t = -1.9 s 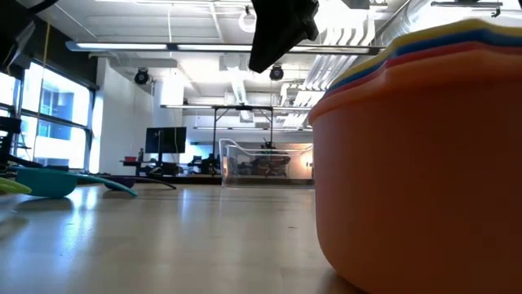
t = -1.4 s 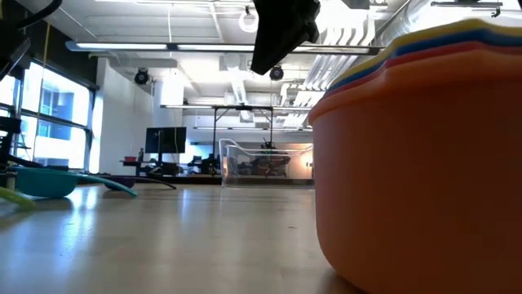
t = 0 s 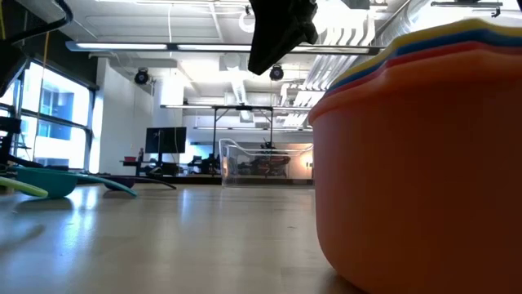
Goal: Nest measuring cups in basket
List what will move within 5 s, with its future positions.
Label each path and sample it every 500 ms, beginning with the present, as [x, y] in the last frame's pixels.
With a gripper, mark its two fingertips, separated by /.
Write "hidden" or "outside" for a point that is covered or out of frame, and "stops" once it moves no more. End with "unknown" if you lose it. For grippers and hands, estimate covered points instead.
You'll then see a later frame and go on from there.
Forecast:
green measuring cup: [0, 186] [4, 175] [119, 162] [143, 163] [149, 165] [154, 163] [159, 160] [176, 149] [190, 153] [183, 186] [188, 189]
robot's left gripper: outside outside [103, 176]/[103, 176] [142, 170]/[143, 169] [132, 183]/[133, 181] [148, 179]/[149, 178] [147, 179]/[148, 178] [152, 175]/[154, 173] [172, 168]/[174, 165] [173, 171]/[179, 162] [170, 142]/[175, 133]
robot's right gripper: [252, 85]/[256, 86] [251, 84]/[254, 86] [256, 86]/[261, 87] [269, 97]/[273, 97] [270, 97]/[275, 97] [271, 98]/[276, 98] [271, 98]/[276, 98] [271, 98]/[276, 98] [271, 98]/[276, 98] [271, 98]/[276, 98] [266, 87]/[271, 89]

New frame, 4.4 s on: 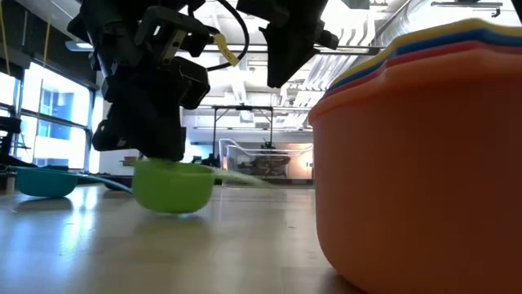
green measuring cup: [182, 185] [186, 188] [190, 191] [191, 191] [190, 191] [191, 191] [197, 191] [214, 160] [259, 42] [338, 14] [424, 12]
robot's left gripper: [172, 170]/[178, 163] [171, 154]/[177, 144] [155, 125]/[158, 118] [159, 78]/[161, 69] [150, 72]/[151, 63] [148, 73]/[149, 65] [148, 74]/[149, 65] [147, 75]/[149, 66] [135, 73]/[140, 64] [130, 71]/[137, 62] [130, 71]/[137, 62]
robot's right gripper: [271, 98]/[276, 98] [272, 99]/[277, 100] [251, 58]/[258, 63] [227, 62]/[238, 70] [205, 110]/[225, 120] [211, 175]/[233, 180] [217, 199]/[234, 202] [225, 181]/[226, 182] [227, 65]/[227, 65] [300, 12]/[300, 13] [332, 47]/[332, 47]

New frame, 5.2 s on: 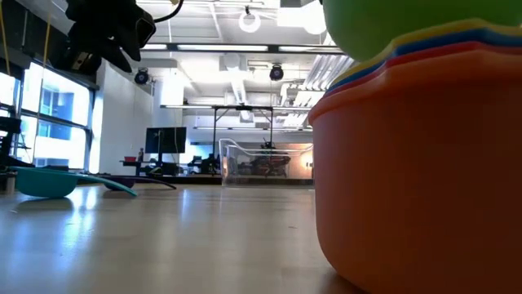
green measuring cup: [426, 12] [436, 86] [436, 110] stops
teal measuring cup: [55, 182] [55, 182] [55, 182] [55, 182] [55, 182] [55, 182] [48, 183] [109, 153] [157, 147] [185, 163] [203, 177]
robot's left gripper: [130, 71]/[137, 62] [130, 71]/[137, 62] [134, 76]/[139, 67] [64, 109]/[67, 105] [55, 141]/[56, 140] [44, 166]/[45, 166] [35, 182]/[36, 183] [102, 165]/[102, 165] [155, 154]/[155, 154] [192, 171]/[192, 171] [192, 180]/[193, 179]
robot's right gripper: [337, 47]/[329, 48] [355, 44]/[324, 46] [278, 77]/[263, 78] [238, 103]/[235, 105] [222, 110]/[222, 112] [211, 109]/[213, 111] [211, 111]/[213, 112] [235, 95]/[239, 95] [258, 51]/[262, 51] [260, 56]/[264, 57] [260, 57]/[264, 57]

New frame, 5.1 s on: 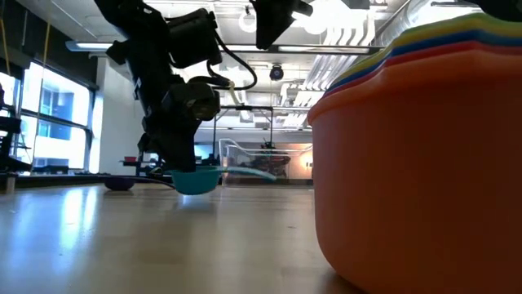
robot's left gripper: [192, 180]/[193, 179] [189, 179]/[194, 174] [183, 153]/[188, 147] [147, 115]/[151, 109] [132, 84]/[135, 76] stops
robot's right gripper: [260, 57]/[264, 57] [260, 57]/[263, 57] [258, 57]/[263, 58] [250, 59]/[255, 62] [215, 81]/[222, 86] [193, 123]/[202, 127] [201, 163]/[209, 163] [196, 159]/[204, 160] [198, 169]/[206, 169] [200, 180]/[208, 180] [205, 192]/[213, 192]

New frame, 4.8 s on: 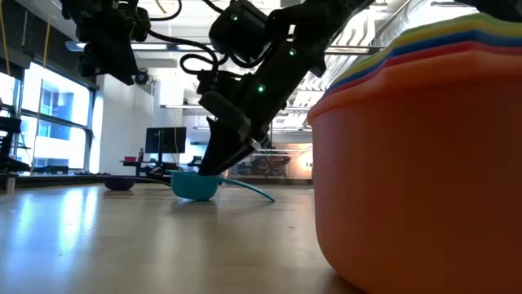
green measuring cup: [436, 110] [436, 110] [436, 110] [436, 110] [436, 110] [436, 110] [420, 115] [416, 116] stops
teal measuring cup: [203, 185] [210, 186] [205, 102] [259, 32] [359, 5] [352, 0] [358, 3] [383, 18] [399, 39] [406, 64] [413, 89]
stack of orange, red, blue and yellow measuring cups: [436, 159] [436, 159] [436, 159] [436, 159] [436, 159] [436, 159] [417, 166] [412, 167] stops
robot's left gripper: [134, 84]/[137, 76] [134, 84]/[137, 76] [134, 84]/[137, 76] [133, 84]/[137, 75] [132, 84]/[137, 75] [118, 90]/[123, 83] [111, 91]/[116, 84] [112, 91]/[117, 84] [112, 91]/[117, 84] [112, 91]/[117, 84] [119, 95]/[123, 89]
robot's right gripper: [203, 186]/[211, 185] [209, 194]/[210, 194] [185, 127]/[185, 127] [230, 70]/[230, 70] [315, 29]/[315, 29] [292, 38]/[292, 38] [303, 72]/[303, 72] [328, 79]/[328, 79] [331, 82]/[327, 85] [324, 82]/[308, 94] [206, 92]/[210, 98]

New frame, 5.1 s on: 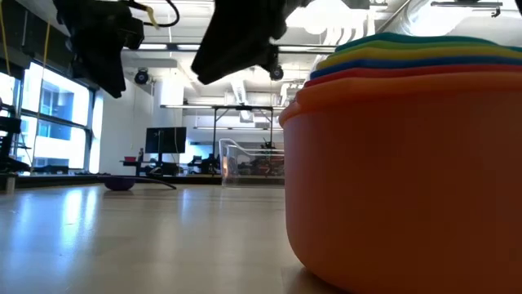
purple measuring cup: [126, 184] [126, 184] [126, 184] [126, 184] [126, 184] [124, 182] [116, 177] [77, 175] [52, 168] [49, 173] [60, 186]
robot's left gripper: [121, 97]/[124, 92] [124, 121]/[127, 118] [119, 148]/[123, 148] [112, 168]/[117, 168] [114, 179]/[118, 180] [117, 180]/[117, 180] [118, 172]/[118, 172] [72, 170]/[72, 170] [34, 167]/[34, 167] [90, 172]/[89, 171] [88, 186]/[87, 186]
robot's right gripper: [197, 92]/[202, 98] [194, 101]/[200, 106] [204, 106]/[208, 110] [209, 101]/[213, 106] [209, 102]/[213, 106] [209, 101]/[213, 106] [209, 102]/[215, 107] [226, 117]/[234, 122] [229, 116]/[238, 121] [219, 106]/[228, 113] [219, 107]/[228, 113]

